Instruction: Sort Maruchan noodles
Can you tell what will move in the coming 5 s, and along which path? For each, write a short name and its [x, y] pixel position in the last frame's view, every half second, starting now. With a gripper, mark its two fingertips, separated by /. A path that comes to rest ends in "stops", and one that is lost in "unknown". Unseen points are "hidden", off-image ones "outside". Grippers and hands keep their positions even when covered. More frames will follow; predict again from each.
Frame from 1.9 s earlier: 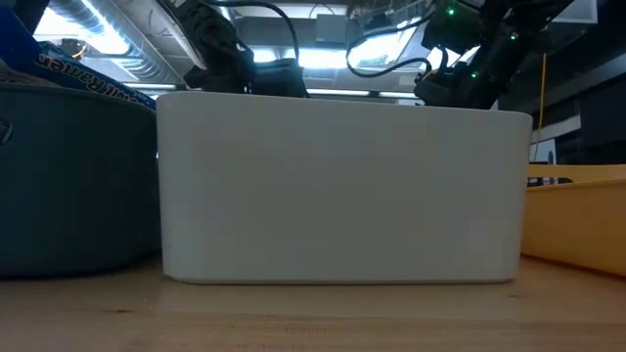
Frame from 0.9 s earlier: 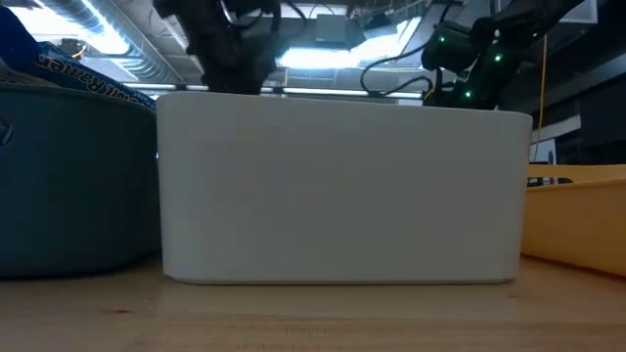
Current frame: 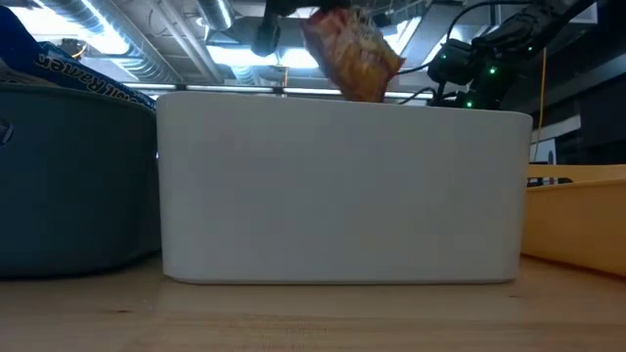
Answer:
red Maruchan noodle packet: [353, 54] [386, 49] [514, 45] [593, 55] [579, 79] [577, 75] [582, 60] [580, 79] [580, 99] [583, 134] [571, 163]
left gripper: [333, 15]/[346, 11] [364, 6]/[378, 2] outside outside [550, 15]/[567, 8] outside outside outside [567, 24]/[585, 16] [587, 43]/[614, 28] outside
right gripper: [445, 203]/[469, 205] [452, 207]/[476, 209] [474, 215]/[497, 217] stops

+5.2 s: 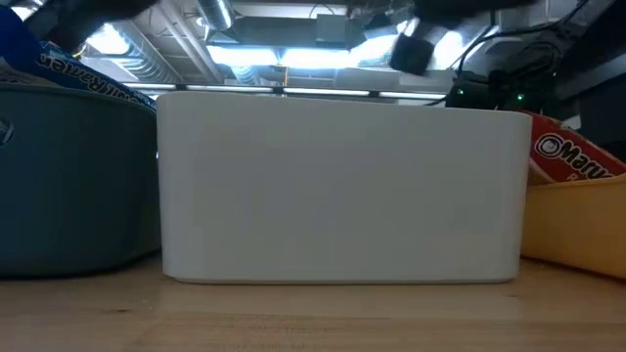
red Maruchan noodle packet: [571, 163] [571, 163] [570, 162] [566, 154] [562, 147] [566, 148] [579, 159] [579, 159] [580, 159] [581, 157] [584, 163]
right gripper: [474, 213]/[497, 215] [469, 195]/[493, 198] [473, 179]/[498, 181] [516, 167]/[544, 166] [559, 156]/[589, 152] [578, 141]/[611, 139] [568, 124]/[605, 130] [577, 136]/[611, 139] [585, 141]/[617, 142] [566, 127]/[595, 128] [551, 143]/[579, 143]

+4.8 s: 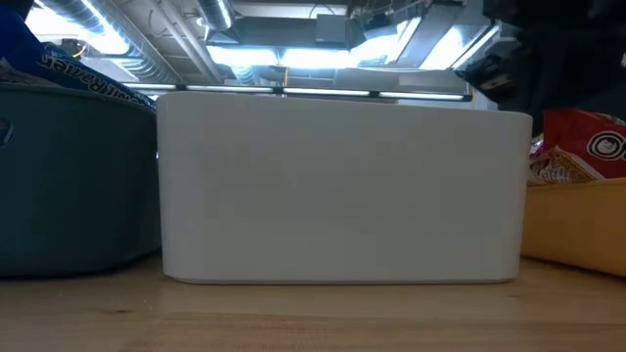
red Maruchan noodle packet: [581, 157] [588, 169] [601, 182] [597, 195] hidden hidden hidden hidden hidden hidden hidden
yellow plastic basket: [577, 217] [577, 217] [579, 217] [585, 213] [586, 213] stops
left gripper: outside outside outside outside outside outside outside [382, 93]/[396, 99] [372, 155]/[394, 160] [365, 193]/[390, 198] [363, 199]/[385, 203]
right gripper: [538, 137]/[567, 137] [565, 151]/[593, 151] [591, 174]/[617, 174] [598, 129]/[622, 130] [595, 173]/[618, 175] [573, 175]/[597, 174] [559, 120]/[578, 119] [583, 113]/[607, 113] [589, 113]/[613, 113] stops

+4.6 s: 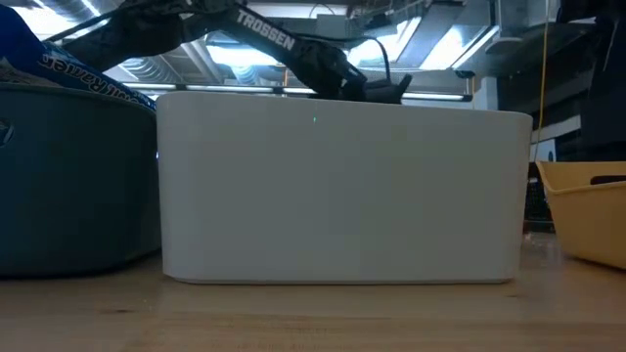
red Maruchan noodle packet: hidden hidden hidden hidden hidden hidden hidden hidden hidden [413, 61] [520, 25]
left gripper: [364, 200]/[389, 205] [362, 198]/[384, 203] [360, 196]/[379, 200] [358, 175]/[374, 178] [356, 149]/[370, 151] [360, 143]/[374, 145] [366, 141]/[379, 143] [353, 152]/[366, 154] [363, 101]/[377, 100] [376, 47]/[389, 43] outside
right gripper: [591, 113]/[614, 113] [589, 112]/[612, 112] [587, 110]/[611, 110] [574, 98]/[598, 98] [558, 83]/[582, 83] [479, 147]/[504, 149] [440, 176]/[465, 178] [444, 172]/[469, 175] [462, 125]/[476, 138] [481, 81]/[487, 103] [488, 95]/[507, 110]

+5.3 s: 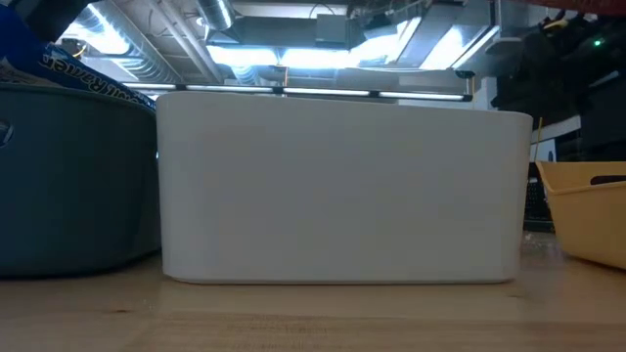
red Maruchan noodle packet: [585, 4] [572, 34] [572, 83] [572, 72] [575, 94] [575, 115] [577, 151] stops
left gripper: outside [464, 51]/[489, 33] [476, 80]/[509, 65] [479, 76]/[511, 57] [485, 90]/[516, 72] [469, 110]/[509, 96] [426, 94]/[548, 66] [346, 49]/[405, 35] [323, 27]/[378, 16] [313, 115]/[345, 113] [324, 167]/[357, 167]
right gripper: [493, 104]/[518, 113] [493, 104]/[518, 113] [494, 108]/[518, 117] [494, 108]/[518, 117] [494, 108]/[518, 117] [494, 108]/[518, 117] [494, 108]/[518, 117] [499, 127]/[523, 133] [474, 156]/[499, 160] [470, 156]/[495, 160] [468, 156]/[492, 160]

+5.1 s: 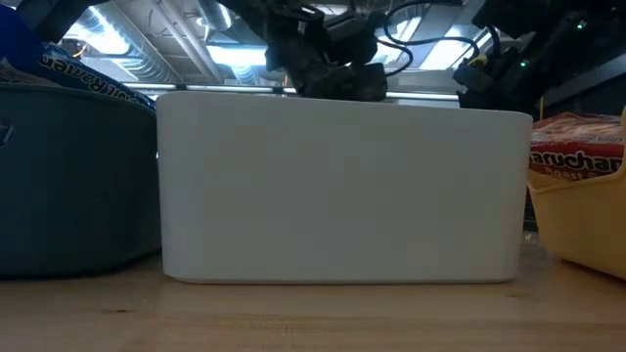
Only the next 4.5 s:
red Maruchan noodle packet: hidden hidden hidden hidden hidden hidden [470, 90] [540, 34] hidden hidden
left gripper: [328, 176]/[362, 176] [336, 186]/[370, 186] [345, 197]/[377, 197] [356, 202]/[386, 201] [378, 183]/[398, 182] [398, 142]/[413, 140] [434, 72]/[449, 66] [474, 14]/[491, 8] outside outside
right gripper: [468, 156]/[492, 160] [468, 158]/[493, 162] [469, 159]/[493, 163] [470, 160]/[495, 164] [474, 160]/[498, 164] [482, 156]/[507, 160] [495, 149]/[519, 153] stops

